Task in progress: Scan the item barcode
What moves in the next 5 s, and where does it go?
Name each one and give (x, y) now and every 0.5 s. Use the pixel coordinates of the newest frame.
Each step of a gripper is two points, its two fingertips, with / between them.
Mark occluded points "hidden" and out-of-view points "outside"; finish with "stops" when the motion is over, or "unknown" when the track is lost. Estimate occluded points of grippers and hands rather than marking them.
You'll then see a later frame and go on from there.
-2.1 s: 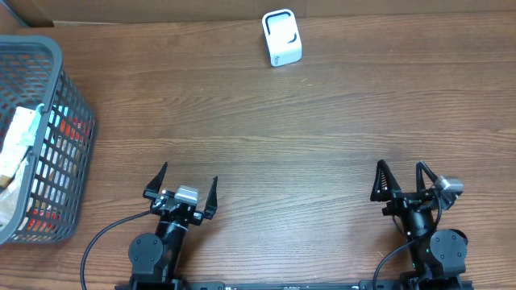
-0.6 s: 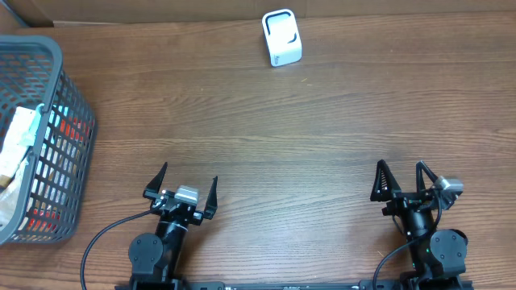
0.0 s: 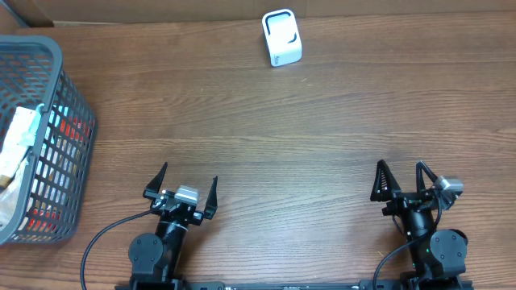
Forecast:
robot's left gripper: (170, 165)/(212, 177) (170, 164)/(212, 177) (170, 165)/(212, 177) (170, 165)/(212, 177) (170, 164)/(212, 177) (170, 165)/(212, 177) (170, 165)/(212, 177) (170, 165)/(212, 177) (170, 165)/(212, 177) (170, 164)/(213, 176) (159, 157)/(206, 167)

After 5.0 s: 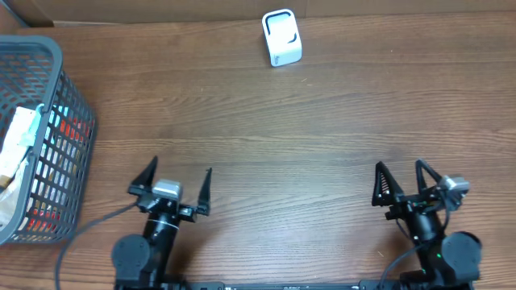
teal wipes packet: (29, 131) (29, 131) hidden (29, 131) (29, 131) (29, 131) (41, 136) (47, 140) (51, 145) (58, 151) (58, 151)
robot's left gripper: (159, 157)/(206, 167) (137, 99)/(191, 109) (141, 29)/(195, 38) outside/(13, 53) outside/(15, 84) (6, 117)/(43, 100) (36, 126)/(55, 119) (42, 125)/(42, 125) outside (48, 61)/(48, 61) outside
robot's right gripper: (380, 162)/(417, 159) (375, 143)/(414, 141) (354, 141)/(389, 138) (350, 147)/(384, 144) (348, 150)/(382, 148) (344, 153)/(377, 153) stops

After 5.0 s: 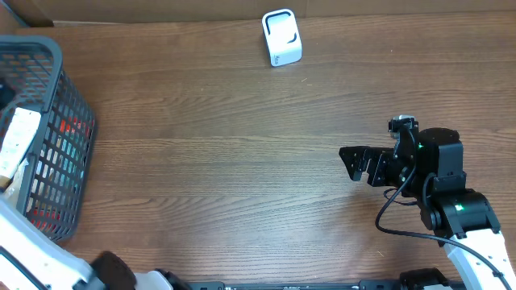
teal wipes packet: (58, 151) (58, 151) (58, 151) (58, 153) (59, 157) (51, 153) (37, 115) (40, 45) (242, 103) (284, 166) (279, 167)
robot's left gripper: outside outside/(16, 126) (17, 155)/(48, 130) (41, 159)/(67, 136) (61, 163)/(82, 146) (76, 158)/(76, 158) (9, 106)/(9, 106) (54, 31)/(54, 31) (252, 100)/(252, 100) (287, 159)/(291, 160) (253, 129)/(287, 130)

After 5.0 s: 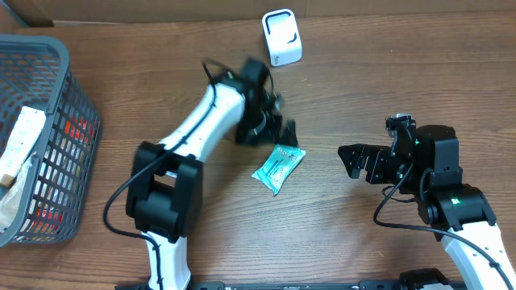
translucent beige pouch: (18, 192) (18, 192) (18, 192) (18, 192) hidden hidden hidden hidden hidden hidden (20, 157)
robot's left gripper: (257, 137)/(291, 138) (100, 48)/(147, 33) outside/(27, 86) outside/(5, 138) (20, 199)/(57, 172) (16, 193)/(56, 172) (22, 187)/(63, 170) (5, 191)/(47, 177) outside/(37, 187) (17, 196)/(19, 195) (15, 146)/(16, 145)

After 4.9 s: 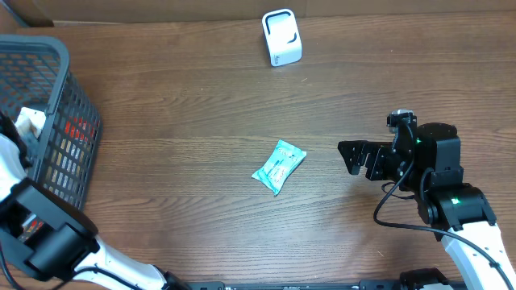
translucent beige pouch: (20, 157) hidden (107, 86) (205, 119) (233, 138) (239, 149) stops
robot's left gripper: (23, 159)/(24, 158) outside (135, 83)/(136, 82) (215, 115)/(216, 115) (237, 137)/(243, 138) (238, 140)/(274, 141) (133, 60)/(179, 43) outside/(32, 99) (1, 177)/(31, 138) (12, 173)/(50, 145) (36, 178)/(74, 163)

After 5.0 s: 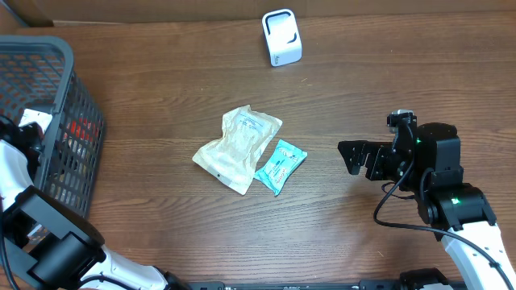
spaghetti pack with red ends: (62, 175) (62, 175) (56, 175) (55, 175) (52, 174) (40, 171) (86, 147) (131, 122) (177, 98) (251, 129) (263, 146)
robot's left gripper: (36, 178)/(74, 163) (47, 177)/(79, 166) (34, 189)/(65, 171) (41, 184)/(76, 167) (51, 180)/(79, 168) (59, 168)/(61, 167) outside (14, 53)/(18, 52) (185, 97)/(188, 96) (263, 129)/(265, 130) (255, 140)/(278, 143)

